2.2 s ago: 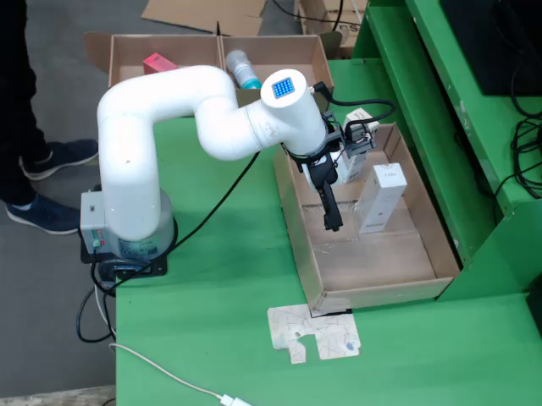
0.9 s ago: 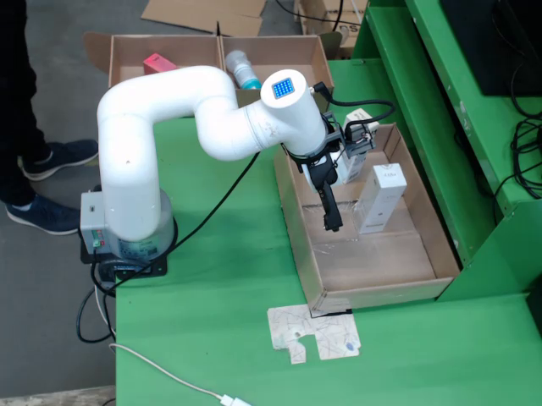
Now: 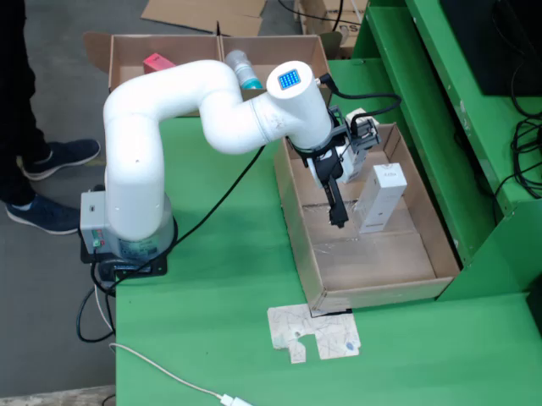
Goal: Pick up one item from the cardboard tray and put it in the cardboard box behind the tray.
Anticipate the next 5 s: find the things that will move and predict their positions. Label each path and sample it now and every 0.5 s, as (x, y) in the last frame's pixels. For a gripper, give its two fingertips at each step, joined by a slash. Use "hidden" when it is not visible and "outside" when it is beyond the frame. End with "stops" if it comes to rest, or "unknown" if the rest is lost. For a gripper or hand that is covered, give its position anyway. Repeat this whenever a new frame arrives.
black two-finger gripper: (340, 225)/(326, 170) (342, 213)/(327, 160) (343, 199)/(327, 147) (346, 184)/(328, 133) (351, 168)/(331, 119) (354, 160)/(333, 112) (357, 154)/(335, 107) (357, 151)/(335, 104) (359, 150)/(336, 104) (364, 146)/(339, 102) (369, 143)/(343, 100)

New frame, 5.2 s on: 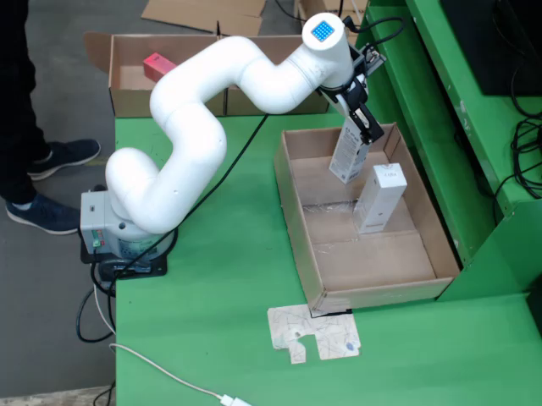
black two-finger gripper: (371, 141)/(344, 99) (374, 145)/(346, 102) (379, 147)/(349, 106) (381, 149)/(350, 108) (379, 152)/(350, 111) (376, 159)/(347, 117) (390, 157)/(357, 118) (400, 148)/(367, 110) (404, 144)/(371, 107) stops

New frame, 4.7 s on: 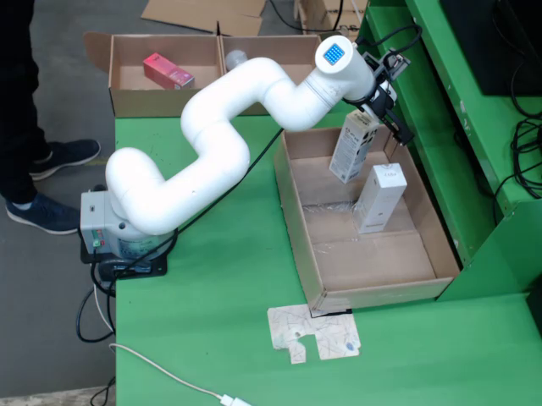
black two-finger gripper: (404, 144)/(371, 107) (407, 144)/(373, 106) (403, 144)/(370, 107) (396, 148)/(363, 109) (388, 146)/(356, 107) stops

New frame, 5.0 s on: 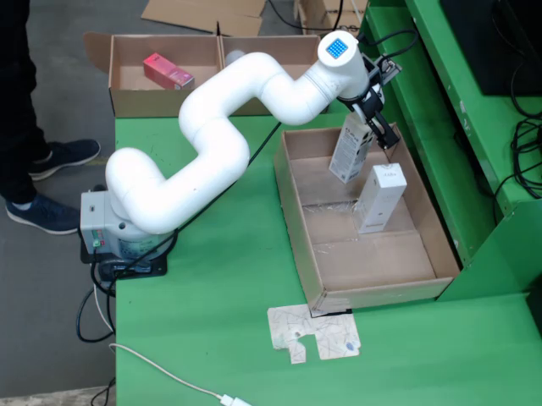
black two-finger gripper: (388, 148)/(356, 109) (388, 149)/(356, 110) (386, 152)/(354, 112) (380, 155)/(349, 115) (380, 155)/(349, 115) (380, 155)/(349, 115) (378, 153)/(350, 118) (372, 149)/(354, 124) stops

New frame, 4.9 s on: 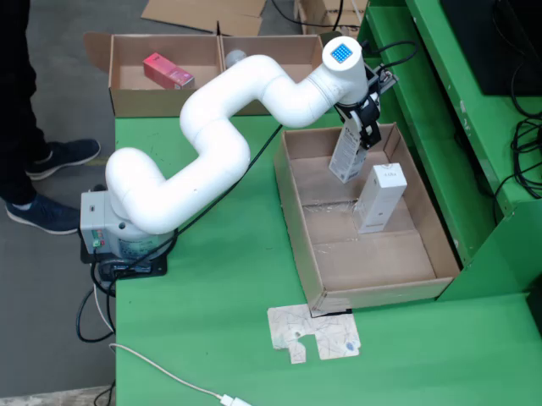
white printed carton: (352, 146) (347, 144) (341, 140) (342, 135) (343, 130) (341, 125) (339, 121) (337, 118) (336, 117) (334, 116) (331, 110)
black two-finger gripper: (369, 147)/(356, 127) (366, 144)/(353, 124) (362, 138)/(349, 118) (361, 132)/(349, 112) (361, 127)/(348, 107) (358, 122)/(345, 102) (354, 118)/(342, 98) (350, 113)/(339, 93) (350, 113)/(338, 92) (347, 112)/(336, 92) (344, 106)/(332, 85)

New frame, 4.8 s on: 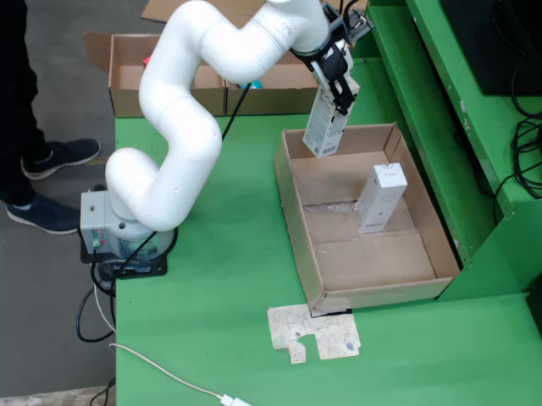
white printed carton: (330, 115) (331, 102) (334, 85) (333, 72) (333, 64) (333, 63) (333, 63) (325, 50) (326, 35) (328, 16) (305, 1)
black two-finger gripper: (344, 111)/(332, 90) (344, 98)/(332, 78) (347, 79)/(335, 61) (347, 66)/(333, 48) (346, 58)/(333, 40) (346, 58)/(333, 40) (346, 58)/(333, 40) (337, 45)/(324, 28) (336, 31)/(322, 13) (341, 19)/(328, 3) outside

